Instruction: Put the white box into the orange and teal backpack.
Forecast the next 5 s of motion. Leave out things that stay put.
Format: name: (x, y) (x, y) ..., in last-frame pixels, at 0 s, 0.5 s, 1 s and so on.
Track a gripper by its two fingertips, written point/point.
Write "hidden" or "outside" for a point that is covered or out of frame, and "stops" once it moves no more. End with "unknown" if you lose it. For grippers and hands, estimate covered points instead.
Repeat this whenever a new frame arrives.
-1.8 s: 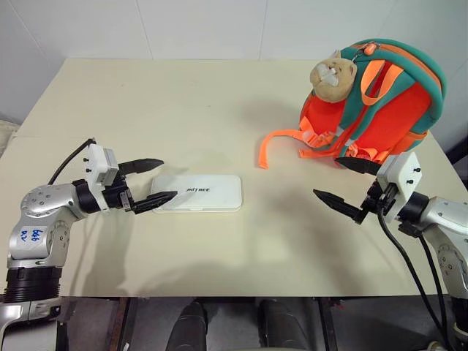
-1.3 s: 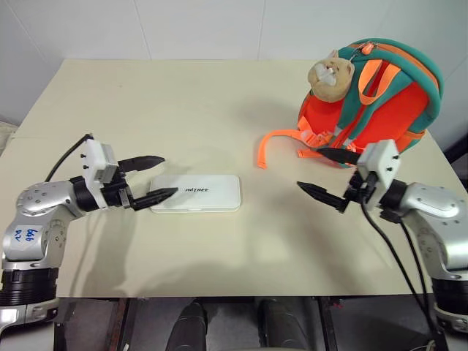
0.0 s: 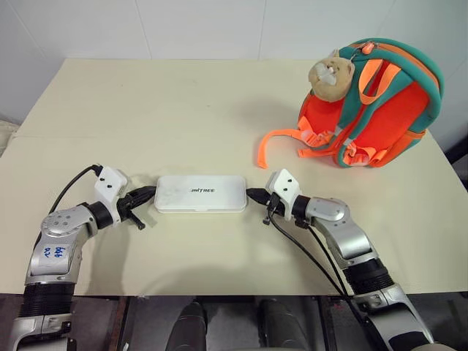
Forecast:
white box: (200, 194) (222, 201) (232, 206) (233, 208) (233, 208) (233, 208) (233, 208) (230, 208) (228, 206) (218, 202) (215, 198)
left gripper: (156, 187)/(156, 190) (177, 197)/(177, 200) (177, 198)/(182, 207) (168, 191)/(179, 206) (172, 189)/(183, 204) (184, 196)/(196, 208) (195, 203)/(206, 211) (205, 206)/(216, 211) (209, 206)/(218, 206) (200, 202)/(207, 201) (198, 200)/(204, 198)
right gripper: (246, 190)/(246, 193) (269, 197)/(269, 200) (288, 195)/(282, 206) (295, 195)/(283, 217) (288, 203)/(276, 226) (281, 200)/(267, 220) (279, 199)/(264, 219) (276, 197)/(261, 217) (275, 196)/(259, 217) (328, 169)/(304, 187) (354, 124)/(324, 135)

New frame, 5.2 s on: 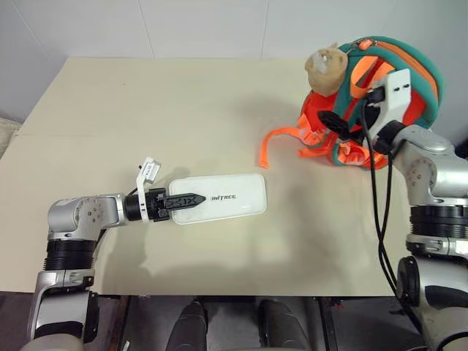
white box: (217, 198) (214, 198) (176, 151) (162, 137) (173, 106) (184, 108) (220, 129) (262, 149) hidden hidden hidden
orange and teal backpack: (371, 103) (359, 103) (333, 116) (296, 161) (298, 160) (301, 160) (303, 165) (305, 168) (303, 171) (305, 166) (301, 165)
tan plush zipper charm: (327, 71) (312, 69) (276, 94) (254, 154) (255, 155) (257, 156) (253, 164) (248, 168) (245, 173) (244, 159) (245, 160)
left gripper: (200, 200)/(206, 198) (197, 200)/(203, 198) (160, 161)/(165, 156) (146, 152)/(149, 147) (147, 132)/(151, 126) (161, 129)/(165, 122) (199, 140)/(202, 141) (243, 153)/(244, 160) (259, 156)/(259, 165) (204, 121)/(199, 158) (246, 144)/(241, 200)
right gripper: (347, 105)/(317, 113) (334, 115)/(317, 115) (288, 145)/(277, 145) (295, 199)/(287, 203) (292, 197)/(285, 200) (298, 205)/(292, 209) (294, 208)/(287, 212) (289, 209)/(282, 214) (284, 210)/(277, 214) (282, 205)/(274, 209) (279, 204)/(272, 208)

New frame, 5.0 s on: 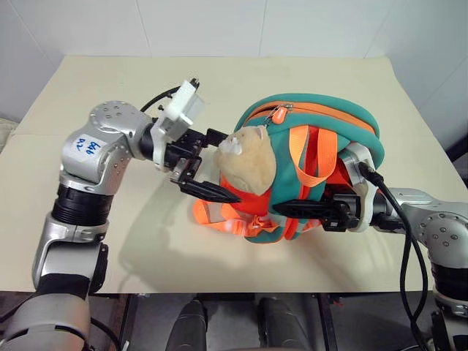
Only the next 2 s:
tan plush zipper charm: (245, 160) (202, 143) (194, 161) (201, 184) (203, 178)
left gripper: (246, 144)/(241, 200) (205, 140)/(207, 163) (199, 160)/(203, 171) (201, 180)/(205, 196) (181, 167)/(187, 197)
right gripper: (279, 204)/(272, 208) (278, 208)/(270, 211) (275, 206)/(268, 209) (282, 196)/(272, 205) (314, 188)/(297, 222)

